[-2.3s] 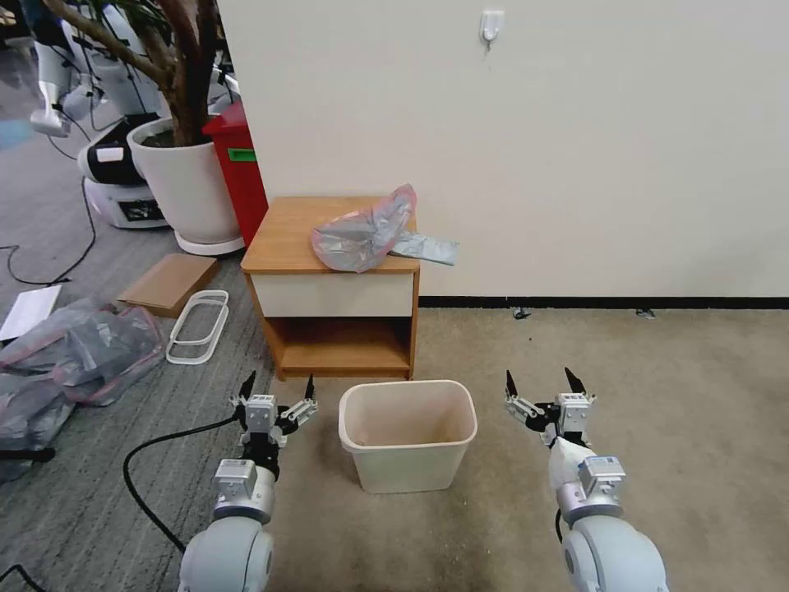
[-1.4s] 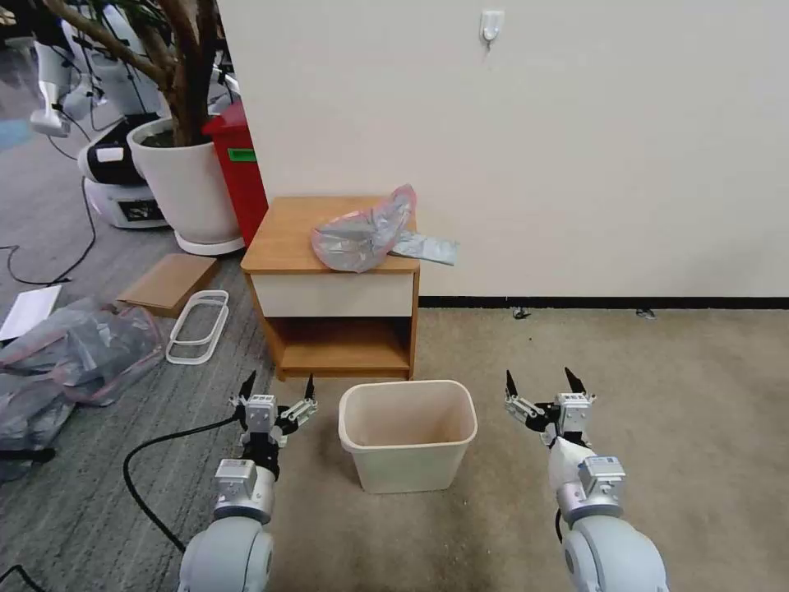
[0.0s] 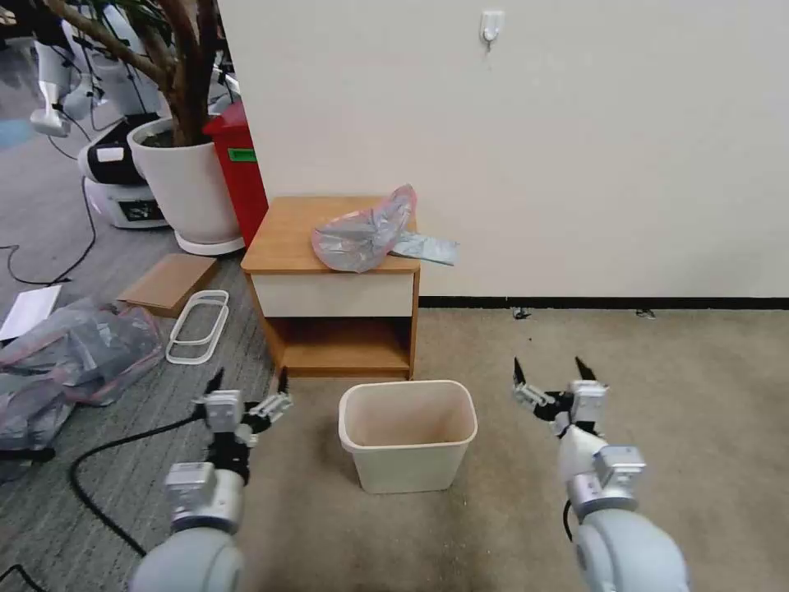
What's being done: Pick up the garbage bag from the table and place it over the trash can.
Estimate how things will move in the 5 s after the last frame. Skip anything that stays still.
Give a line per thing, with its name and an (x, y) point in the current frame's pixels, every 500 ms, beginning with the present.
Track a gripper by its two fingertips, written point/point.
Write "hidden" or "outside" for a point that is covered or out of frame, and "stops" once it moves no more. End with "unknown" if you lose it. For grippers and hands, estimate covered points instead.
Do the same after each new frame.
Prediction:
gray garbage bag with pink rim: (372, 236) (372, 236) (372, 236) (372, 236) (372, 236) (372, 236) (372, 236) (370, 238) (332, 294) (318, 406) (322, 412)
robot's left gripper: (224, 372)/(285, 369) (207, 375)/(270, 369) (201, 385)/(264, 378) (184, 394)/(248, 382) (158, 405)/(225, 390) (144, 411)/(213, 394) (145, 415)/(214, 398) (148, 419)/(216, 401) (153, 416)/(220, 399) (163, 412)/(228, 396) (168, 412)/(231, 396)
robot's right gripper: (577, 360)/(517, 360) (585, 335)/(523, 330) (503, 317)/(472, 288) (446, 287)/(441, 244) (445, 280)/(440, 238) (446, 266)/(441, 231) (442, 259)/(440, 246) (439, 254)/(439, 253) (416, 288)/(415, 288) (382, 395)/(382, 395) (403, 398)/(402, 398)

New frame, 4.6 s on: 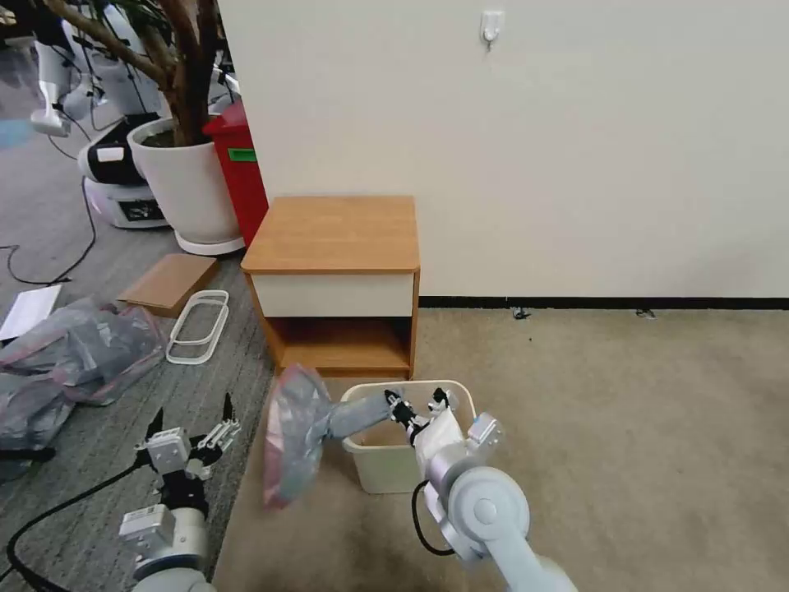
gray garbage bag with pink rim: (316, 428) (323, 408) (329, 407) (347, 408) (365, 409) (370, 407) (371, 406) (362, 403) (360, 406) stops
robot's left gripper: (163, 413)/(228, 396) (170, 412)/(233, 396) (173, 411)/(235, 396) (179, 407)/(240, 393) (191, 371)/(253, 358) (345, 391)/(389, 387) (355, 413)/(400, 402) (316, 416)/(362, 404) (312, 423)/(358, 414) (308, 422)/(356, 419) (308, 428)/(357, 428)
robot's right gripper: (386, 394)/(386, 394) (405, 398)/(405, 398) (425, 404)/(411, 399) (453, 397)/(416, 383) (477, 373)/(433, 358) (490, 377)/(447, 359) (503, 394)/(458, 374) (497, 400)/(453, 380) (498, 399)/(460, 381) (498, 395)/(463, 378) (495, 391)/(467, 378)

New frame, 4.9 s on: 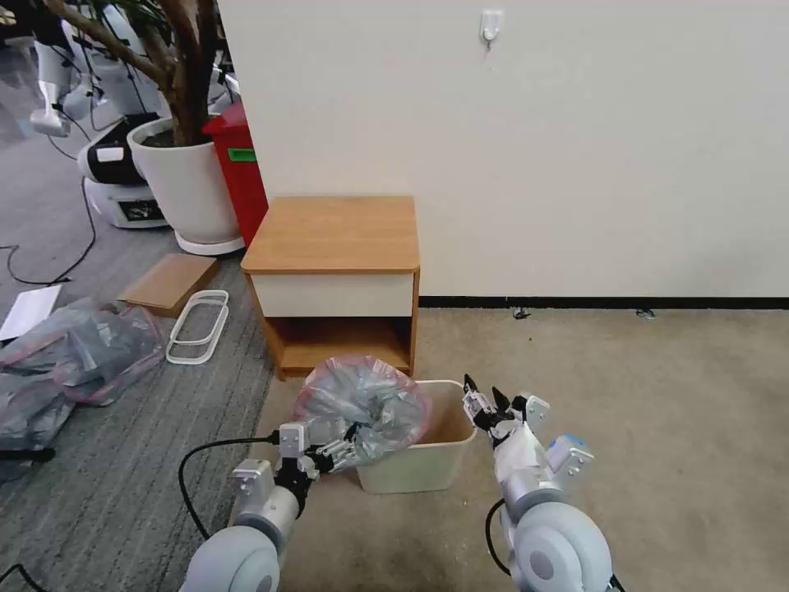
gray garbage bag with pink rim: (364, 411) (364, 412) (364, 413) (365, 415) (367, 418) (368, 421) (361, 414) (347, 407) (337, 416) (332, 422) (331, 423)
cream plastic trash can: (407, 434) (407, 434) (407, 434) (406, 435) (406, 437) (405, 438) (397, 426) (381, 411) (370, 419) (370, 425) (369, 427)
robot's left gripper: (307, 426)/(356, 426) (321, 426)/(351, 425) (332, 430)/(356, 429) (336, 430)/(358, 427) (343, 429)/(357, 427) (346, 432)/(354, 430) (339, 414)/(341, 413) (334, 394)/(336, 394) (318, 401)/(319, 401) (315, 407)/(317, 407) (314, 408)/(316, 408)
robot's right gripper: (495, 391)/(467, 378) (496, 391)/(470, 379) (500, 390)/(474, 377) (503, 388)/(479, 376) (505, 388)/(481, 376) (508, 389)/(485, 377) (500, 367)/(474, 356) (417, 403)/(386, 401) (406, 402)/(360, 403) (397, 397)/(359, 397) (377, 396)/(364, 396)

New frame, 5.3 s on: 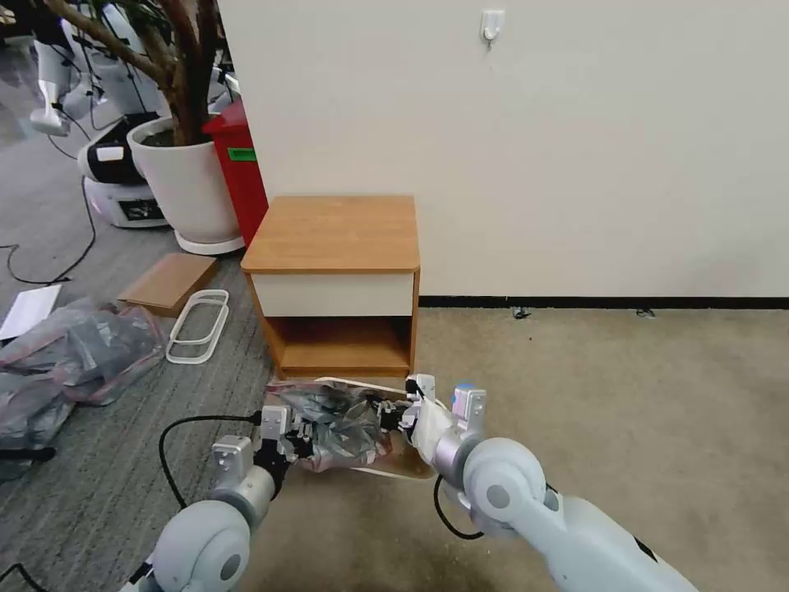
gray garbage bag with pink rim: (330, 424) (327, 423) (341, 400) (347, 387) (350, 377) (351, 372) (350, 372) (349, 372) (353, 375) (345, 368) (333, 358)
cream plastic trash can: (370, 429) (369, 433) (373, 440) (366, 426) (356, 406) (352, 395) (350, 390) (349, 385) (353, 381) (345, 371) (330, 361)
robot's left gripper: (314, 410)/(316, 410) (312, 418)/(314, 418) (316, 423)/(318, 423) (308, 404)/(310, 404) (296, 384)/(298, 384) (291, 385)/(293, 385) (289, 382)/(291, 381) (291, 375)/(293, 374) (301, 376)/(302, 375) (287, 373)/(288, 372) (276, 372)/(278, 371)
robot's right gripper: (370, 398)/(369, 398) (358, 381)/(358, 381) (390, 359)/(389, 359) (415, 367)/(415, 367) (430, 371)/(430, 371) (437, 381)/(437, 381) (432, 394)/(432, 394) (429, 401)/(429, 401) (446, 395)/(443, 395) (439, 400)/(436, 401) (453, 369)/(443, 370)

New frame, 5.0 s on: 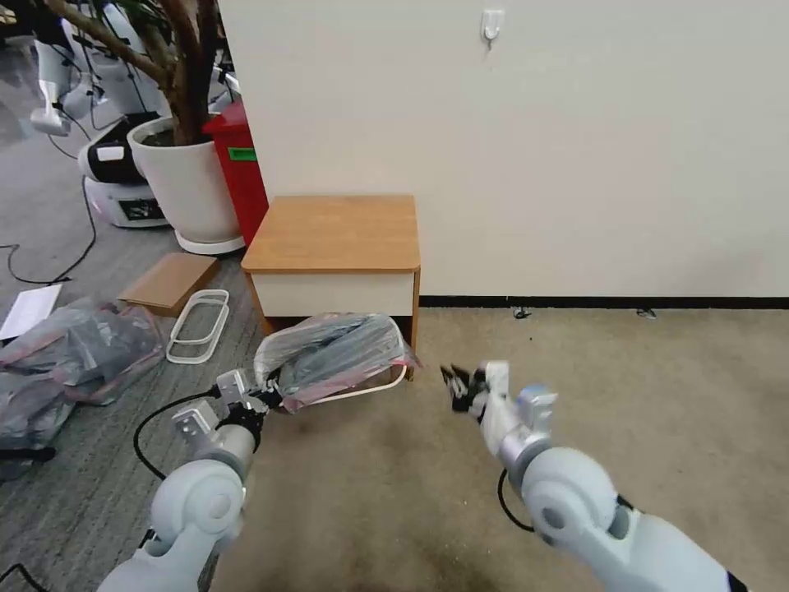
cream plastic trash can: (330, 361) (335, 361) (341, 363) (344, 363) (340, 360) (337, 353) (333, 345) (334, 344) stops
robot's right gripper: (453, 369)/(443, 370) (397, 381)/(364, 362) (399, 381)/(360, 356) (393, 376)/(365, 358) (379, 364)/(375, 361) (379, 355)/(378, 355) (389, 363)/(387, 362) (395, 361)/(386, 355) (394, 362)/(367, 344) (388, 357)/(359, 336) (384, 355)/(356, 335)

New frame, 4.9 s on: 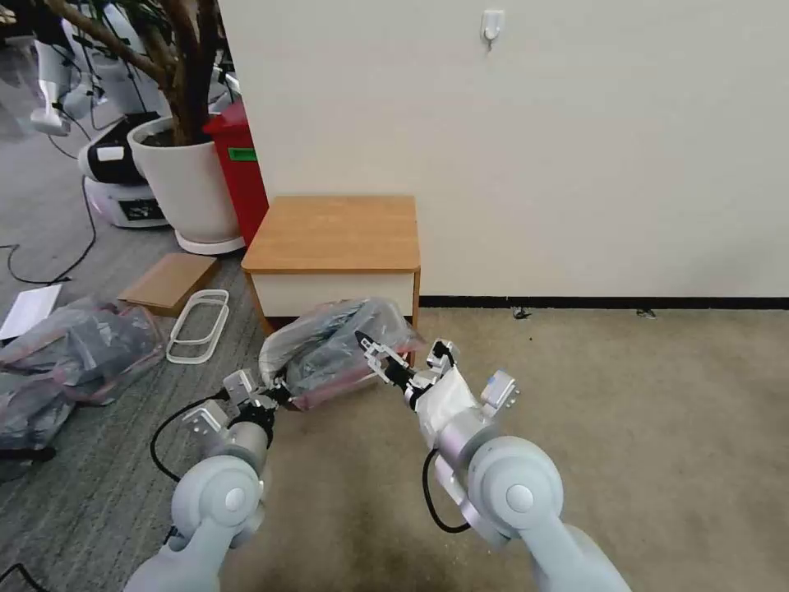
robot's left gripper: (284, 372)/(285, 371) (287, 376)/(289, 375) (292, 374)/(293, 374) (293, 376)/(294, 375) (294, 377)/(295, 376) (288, 369)/(289, 369) (285, 370)/(286, 369) (288, 377)/(289, 376) (290, 388)/(293, 387) (280, 376)/(282, 374) (277, 374)/(279, 372)
robot's right gripper: (387, 355)/(359, 335) (383, 355)/(355, 335) (384, 355)/(358, 339) (375, 349)/(367, 343) (375, 344)/(374, 344) (379, 348)/(378, 348) (389, 360)/(389, 360) (406, 362)/(406, 362) (419, 367)/(413, 364) (443, 379)/(415, 371) (441, 372)/(399, 361)

